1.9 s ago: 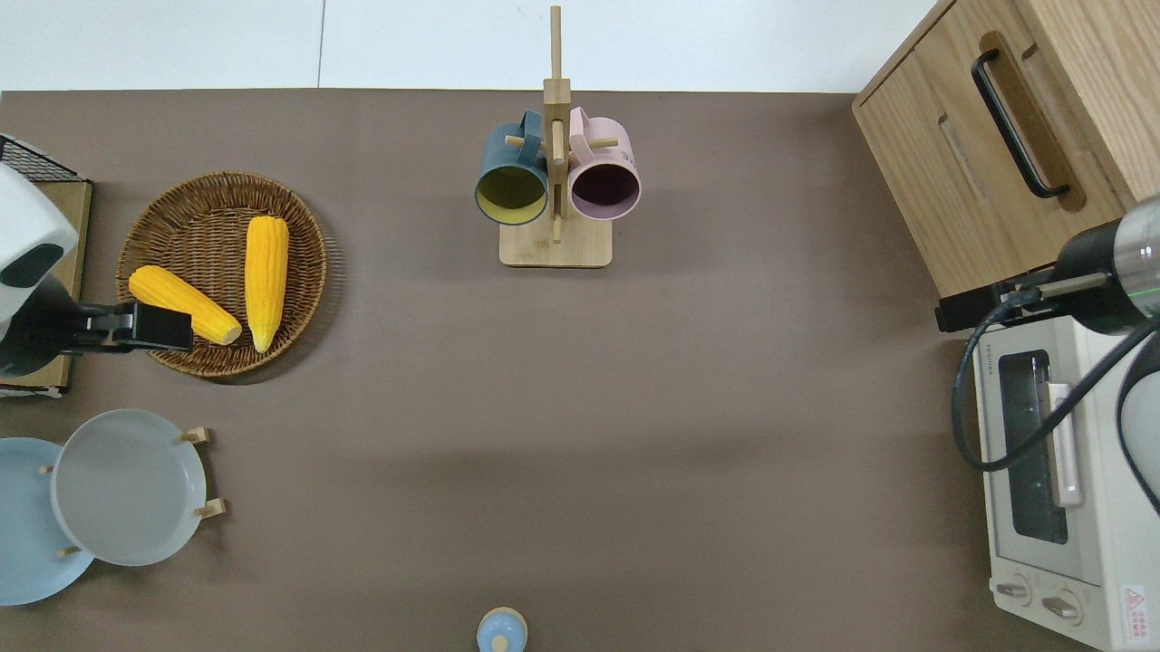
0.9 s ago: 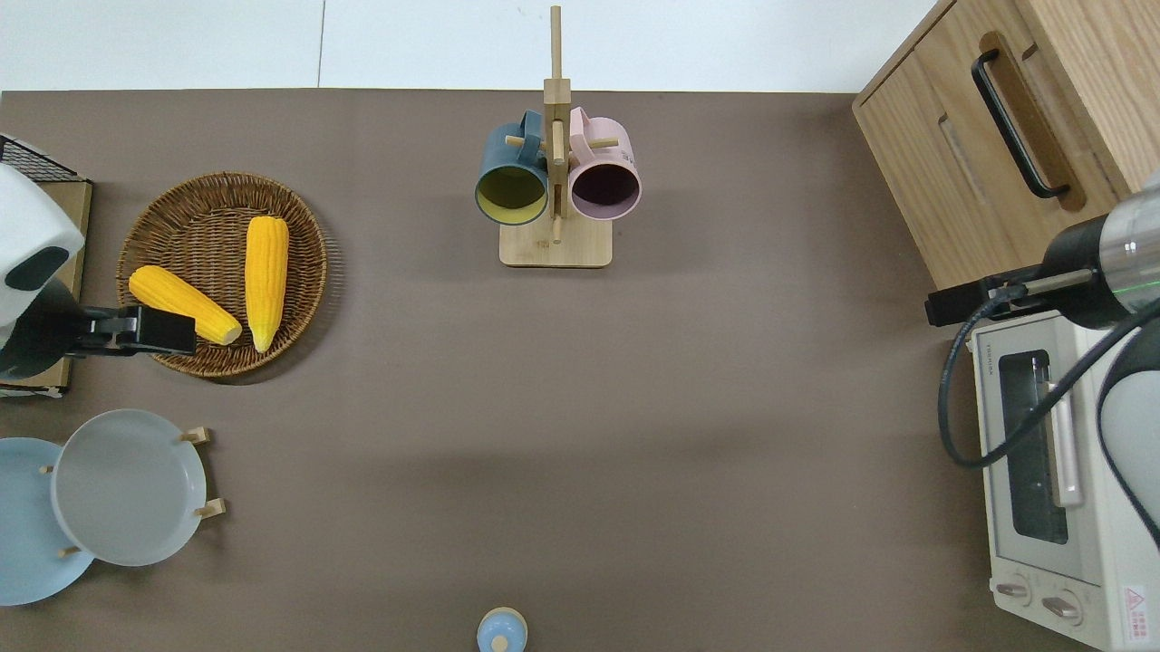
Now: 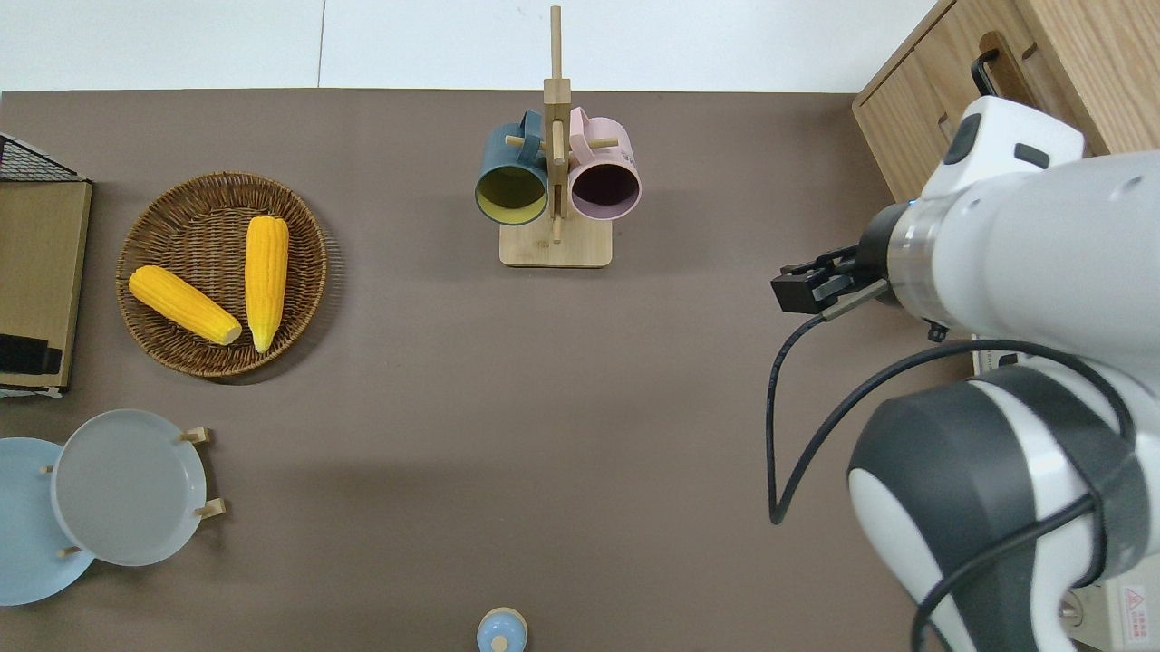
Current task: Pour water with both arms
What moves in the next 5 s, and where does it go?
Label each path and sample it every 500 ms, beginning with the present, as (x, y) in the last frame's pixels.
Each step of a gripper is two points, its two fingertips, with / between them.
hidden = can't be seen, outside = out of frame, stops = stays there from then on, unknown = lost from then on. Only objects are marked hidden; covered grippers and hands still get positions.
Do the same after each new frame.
right gripper: (776, 279)/(785, 304) (732, 248)/(729, 279) (692, 230)/(690, 259) (664, 217)/(663, 247) (656, 207)/(654, 237) (639, 202)/(635, 230) (614, 201)/(606, 228) (603, 197)/(594, 223) (607, 192)/(599, 217) stops

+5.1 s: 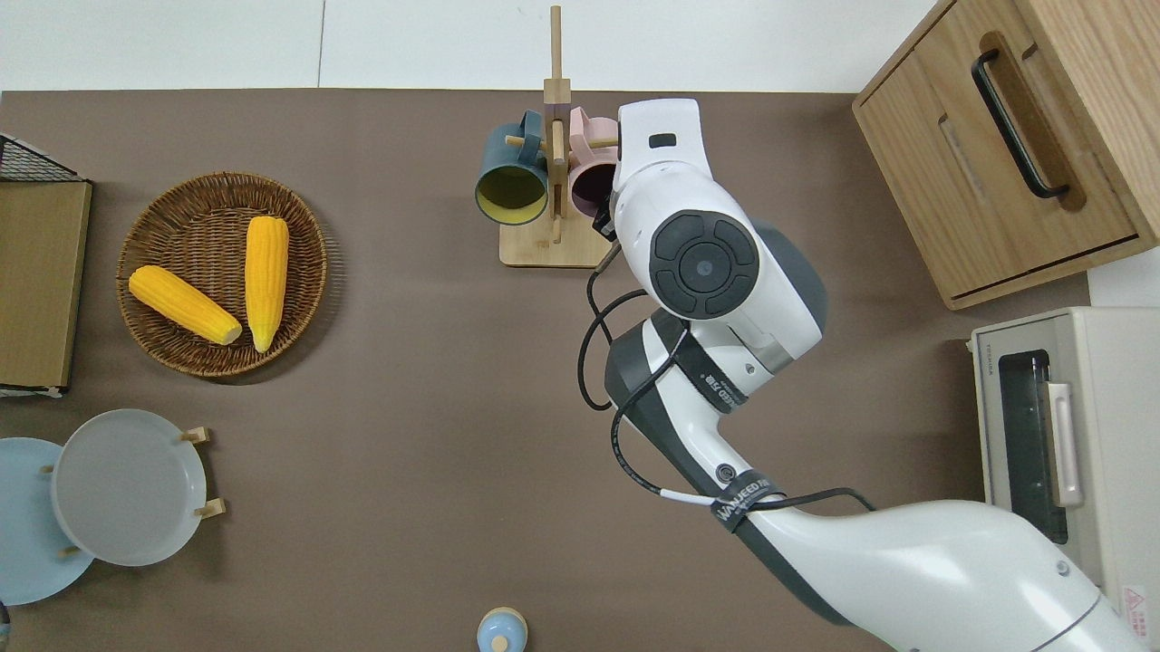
pink mug: (604, 170) (603, 170) (602, 172) (607, 174) (609, 172) (614, 170) (616, 168) (617, 168) (621, 164) (628, 162) (647, 160)
right gripper: (609, 188)/(605, 219) (609, 189)/(606, 217) (607, 192)/(609, 214) (613, 194)/(620, 208) (616, 192)/(623, 206) (621, 190)/(628, 204) (623, 188)/(631, 203) (625, 188)/(632, 202) (631, 184)/(638, 199) (639, 182)/(647, 197) (660, 180)/(668, 194)

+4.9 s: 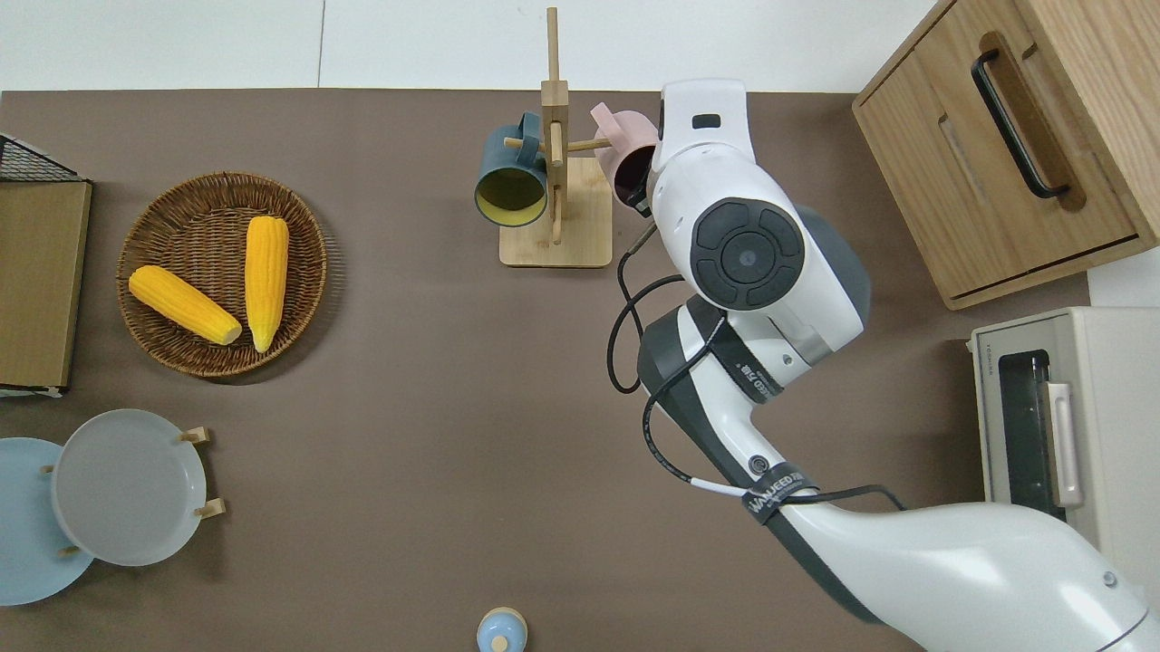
pink mug: (638, 159) (674, 162) (723, 168) (735, 217) (697, 266) (648, 312) (550, 343) (448, 378) (392, 389) (364, 403) (357, 413)
white bottle with steel end: hidden hidden hidden hidden hidden hidden hidden (22, 336) (63, 363) (105, 396) (123, 411)
left gripper: outside outside outside outside outside outside outside (65, 330)/(53, 369) (115, 358)/(99, 403) (168, 396)/(149, 445) (183, 411)/(163, 460)
right gripper: (651, 179)/(658, 194) (688, 182)/(696, 196) (739, 188)/(747, 203) (752, 231)/(764, 242) (715, 274)/(729, 280) (666, 314)/(682, 317) (568, 346)/(584, 348) (463, 379)/(479, 381) (404, 388)/(420, 391) (373, 401)/(389, 405) (364, 411)/(381, 415)

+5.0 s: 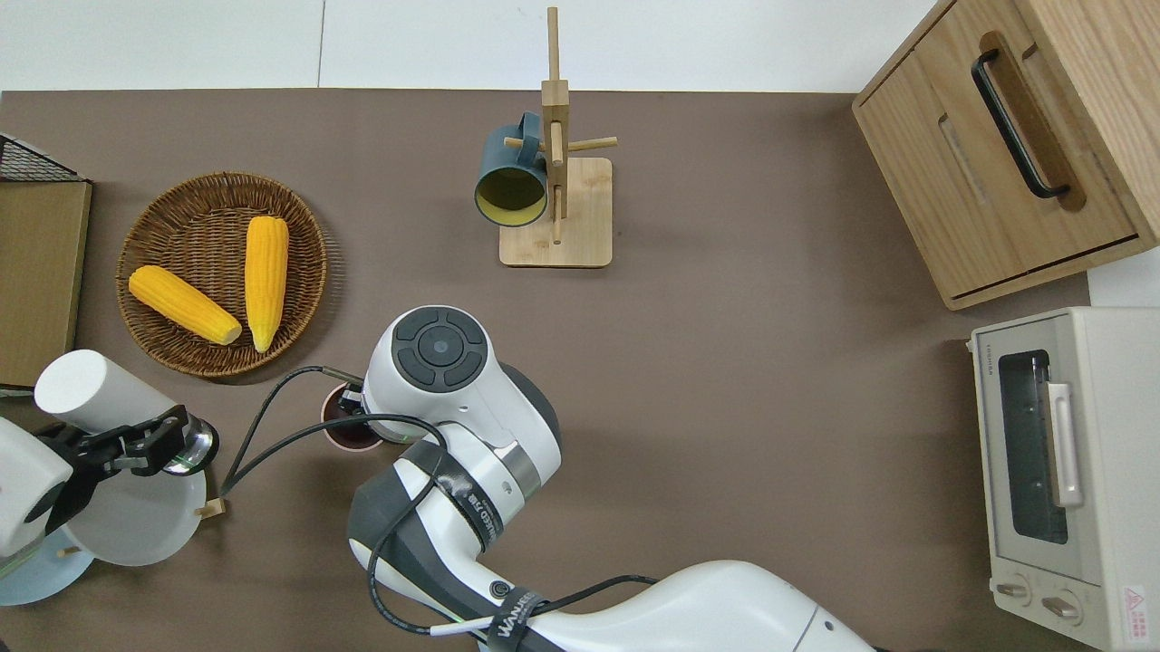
white bottle with steel end: (123, 411) (125, 413) (125, 413) (125, 413) (135, 415) (160, 420) (186, 425) (205, 443) (232, 459) (258, 469) (281, 474)
left gripper: (183, 411)/(163, 460) (185, 413)/(165, 460) (185, 413)/(165, 460) (185, 413)/(165, 460) (194, 416)/(174, 462) (217, 422)/(197, 468) (239, 428)/(219, 474) (256, 447)/(237, 493) (280, 467)/(258, 512) (303, 479)/(283, 525) (322, 486)/(305, 525)
right gripper: (364, 411)/(381, 415) (360, 411)/(378, 415) (355, 409)/(382, 416) (347, 403)/(382, 412) (388, 379)/(419, 391) (508, 334)/(526, 355) (627, 290)/(632, 319) (756, 252)/(760, 283) (892, 260)/(898, 291) (954, 309)/(960, 337) (963, 330)/(968, 357)

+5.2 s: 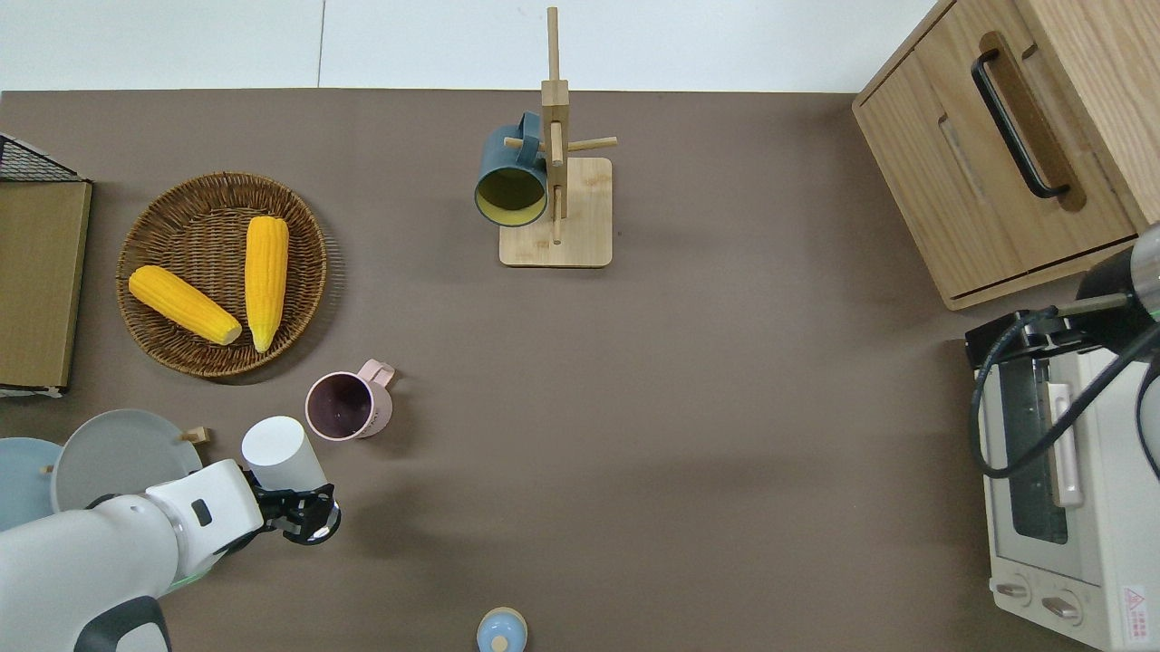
left gripper: (330, 489)/(314, 525) (333, 482)/(323, 514) (328, 484)/(323, 509) (331, 479)/(326, 503) (336, 484)/(329, 507) (340, 490)/(333, 512) (339, 492)/(333, 514) (339, 493)/(332, 514) (339, 493)/(331, 514) (337, 493)/(329, 514) (330, 491)/(321, 513)

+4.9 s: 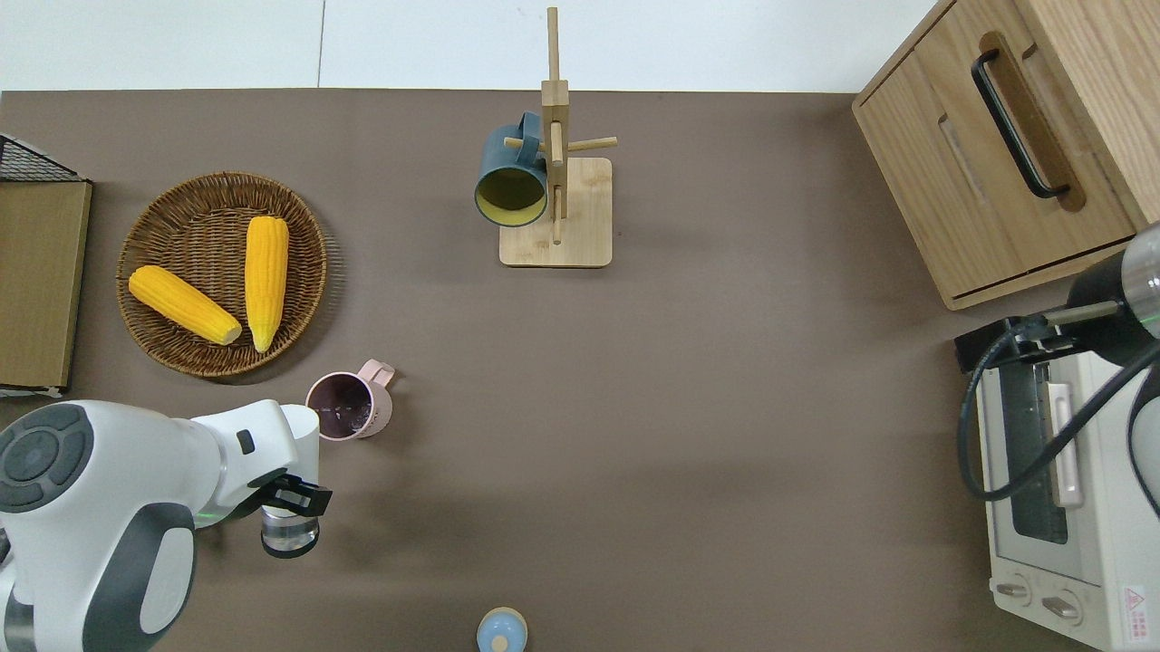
white bottle with steel end: (290, 478) (290, 471) (289, 472) (285, 469) (278, 462) (258, 456) (239, 442) (194, 402) (112, 373) (58, 317) (16, 275)
left gripper: (330, 493)/(321, 514) (330, 482)/(321, 504) (329, 483)/(321, 505) (324, 480)/(317, 503) (318, 472)/(309, 497) (303, 462)/(293, 493) (288, 444)/(275, 482) (247, 402)/(238, 444) (172, 371)/(169, 417) (106, 310)/(98, 357) outside

